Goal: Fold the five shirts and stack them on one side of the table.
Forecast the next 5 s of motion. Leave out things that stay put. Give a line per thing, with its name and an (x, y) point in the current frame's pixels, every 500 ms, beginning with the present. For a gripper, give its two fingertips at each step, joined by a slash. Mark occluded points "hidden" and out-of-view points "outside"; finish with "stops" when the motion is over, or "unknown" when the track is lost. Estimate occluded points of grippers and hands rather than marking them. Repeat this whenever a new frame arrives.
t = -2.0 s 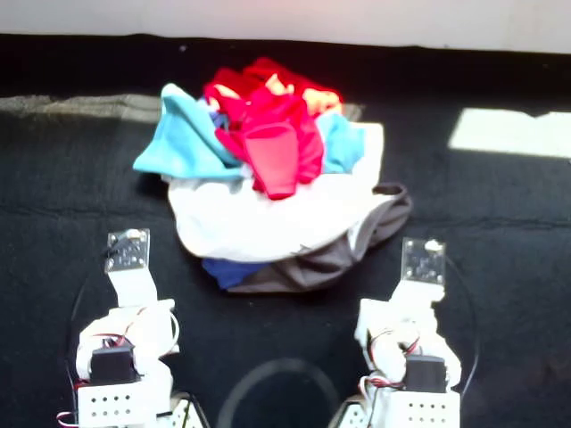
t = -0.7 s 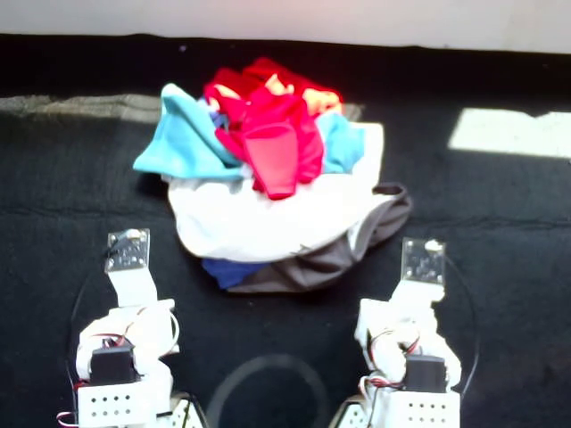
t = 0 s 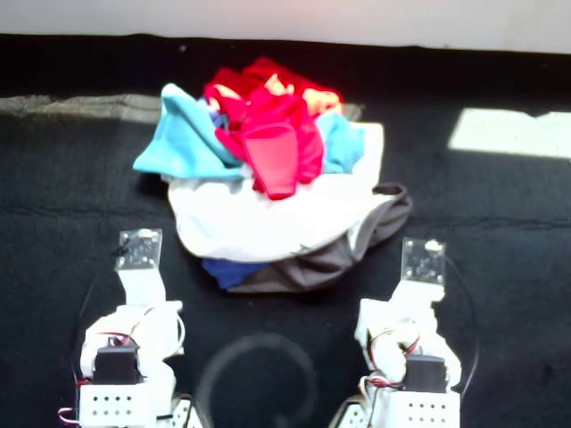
red shirt: (271, 122) (271, 122) (271, 122) (270, 125) (248, 121) (136, 150) (86, 158) (92, 146) (99, 134) (96, 169) (69, 200)
turquoise shirt: (243, 143) (243, 143) (243, 143) (243, 143) (223, 141) (150, 189) (110, 217) (101, 222) (91, 227) stops
white shirt: (275, 198) (275, 198) (275, 198) (276, 199) (249, 188) (148, 240) (91, 275) (76, 288) (61, 301) (58, 303) (57, 306)
royal blue shirt: (252, 194) (252, 194) (252, 194) (252, 194) (243, 192) (239, 188) stops
left gripper: (156, 324)/(167, 325) (161, 218)/(208, 218) (202, 192)/(295, 204) (224, 207)/(309, 193) (170, 190)/(194, 188) outside outside outside (71, 68)/(80, 62) (24, 134)/(30, 131) outside

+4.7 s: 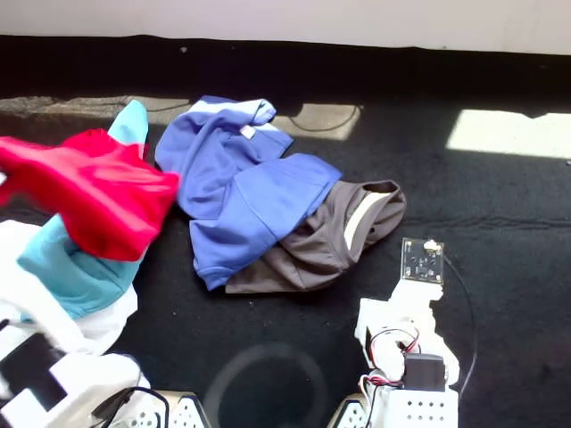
red shirt: (94, 187) (53, 208) (13, 228) (14, 238) (16, 248) stops
white shirt: (58, 303) (57, 308) (56, 312) (56, 313) (56, 315) stops
royal blue shirt: (237, 186) (237, 186) (237, 186) (237, 186) (237, 186) (238, 187) (224, 189) (149, 199) (74, 210) (27, 208) (26, 196)
left gripper: (0, 168)/(4, 165) outside outside outside (0, 272)/(16, 272) (118, 248)/(145, 252) (212, 228)/(249, 235) outside outside outside outside
right gripper: (385, 328)/(396, 330) (385, 328)/(396, 330) (385, 328)/(396, 330) (385, 328)/(396, 330) (385, 328)/(396, 330) (385, 328)/(396, 330) (385, 328)/(396, 330) (385, 328)/(396, 330) (385, 328)/(396, 330) (385, 327)/(396, 328) (378, 300)/(390, 300)

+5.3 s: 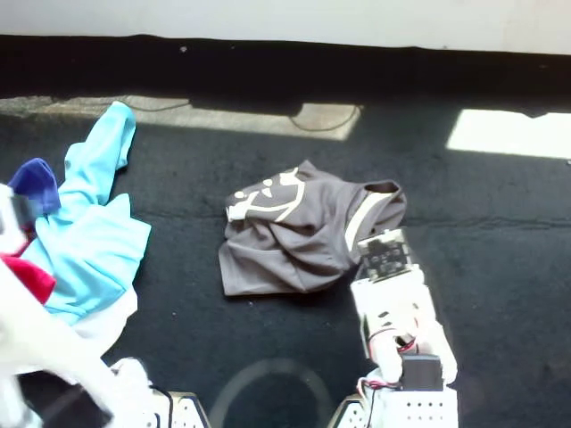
gray printed shirt: (305, 229) (305, 229) (305, 229) (305, 229) (309, 227) (313, 216) (354, 207) (397, 217) (413, 223) (407, 208) (398, 184)
left gripper: (0, 214)/(37, 207) (55, 265)/(95, 267) (37, 302)/(79, 304) (20, 319)/(60, 319) (21, 319)/(61, 319) (77, 284)/(117, 286) (187, 246)/(223, 251) (251, 235)/(281, 250) (283, 243)/(302, 257) (274, 218)/(286, 225) (247, 164)/(257, 167)
right gripper: (368, 264)/(382, 261) (321, 284)/(345, 270) (256, 294)/(287, 269) (227, 298)/(253, 278) (248, 275)/(259, 266) (349, 210)/(360, 205) (481, 204)/(494, 206) (550, 216)/(554, 220) (569, 222)/(569, 225) (567, 197)/(569, 200) (564, 155)/(569, 159)

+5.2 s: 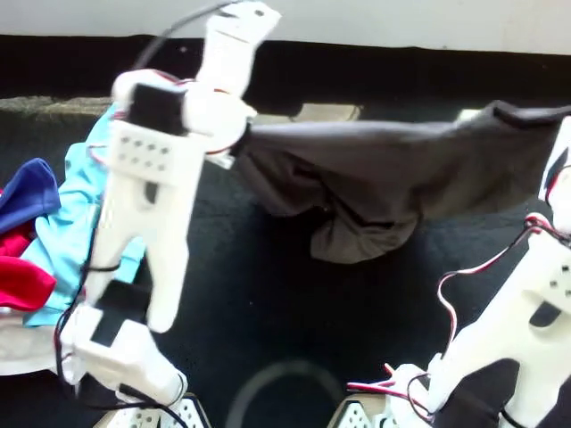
gray printed shirt: (394, 174) (378, 189) (362, 204) (346, 219) (346, 219) (346, 219) (346, 219) (343, 209) (349, 177) (356, 175) (354, 214)
left gripper: (236, 143)/(245, 144) (222, 165)/(239, 168) (209, 187)/(232, 191) (196, 210)/(225, 215) (203, 250)/(234, 267) (210, 235)/(242, 251) (205, 226)/(236, 237) (201, 201)/(210, 203) (165, 147)/(175, 148) (105, 126)/(118, 130) (74, 138)/(90, 146)
right gripper: (562, 138)/(569, 142) (527, 146)/(537, 148) (493, 153)/(503, 155) (458, 160)/(469, 161) (458, 160)/(469, 161) (458, 160)/(469, 161) (458, 160)/(469, 161) (467, 143)/(479, 144) (512, 84)/(525, 86) (562, 68)/(569, 73) (569, 87)/(569, 94)

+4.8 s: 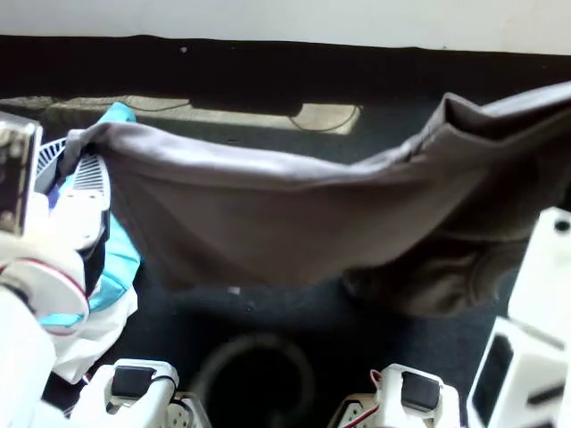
gray printed shirt: (350, 214) (360, 214) (352, 250) (350, 255) (339, 183) (333, 185) (329, 213) (331, 223) (335, 231) (340, 239) (340, 243)
left gripper: (74, 138)/(90, 146) (73, 138)/(90, 146) (38, 210)/(59, 215) (85, 183)/(102, 188) (178, 100)/(189, 102) (185, 90)/(195, 92) (191, 143)/(200, 145) (193, 171)/(203, 174) (195, 221)/(204, 224) (196, 270)/(206, 274) (188, 257)/(201, 260)
right gripper: (569, 116)/(569, 123) (569, 45)/(569, 51) (569, 214)/(569, 223) (569, 129)/(569, 136) (491, 20)/(505, 21) (458, 45)/(470, 45) (428, 129)/(439, 128) (432, 170)/(442, 171) (444, 208)/(455, 211) (457, 246)/(468, 251) (448, 245)/(468, 247)

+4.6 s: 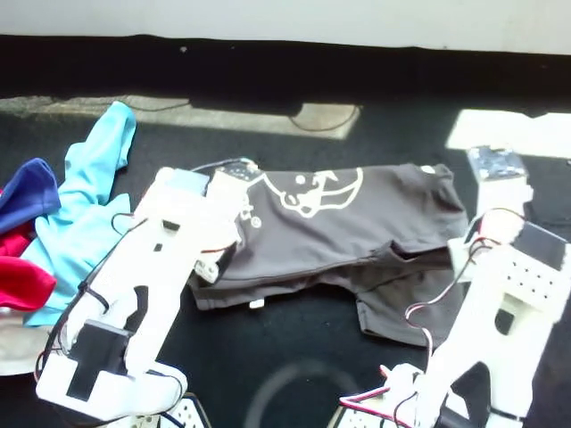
gray printed shirt: (341, 241) (339, 243) (338, 246) (337, 247) (337, 238) (335, 226) (333, 226) stops
left gripper: (196, 280)/(206, 284) (186, 252)/(200, 254) (175, 224)/(193, 224) (197, 204)/(217, 206) (194, 195)/(204, 197) (189, 182)/(201, 184) (184, 211)/(196, 213) (185, 265)/(196, 268) stops
right gripper: (459, 254)/(471, 259) (446, 243)/(467, 244) (432, 232)/(462, 230) (410, 218)/(445, 215) (415, 202)/(433, 201) (428, 178)/(446, 179) (446, 160)/(471, 162) (460, 151)/(486, 155) (421, 247)/(453, 243) (398, 299)/(425, 287) (399, 310)/(417, 300)

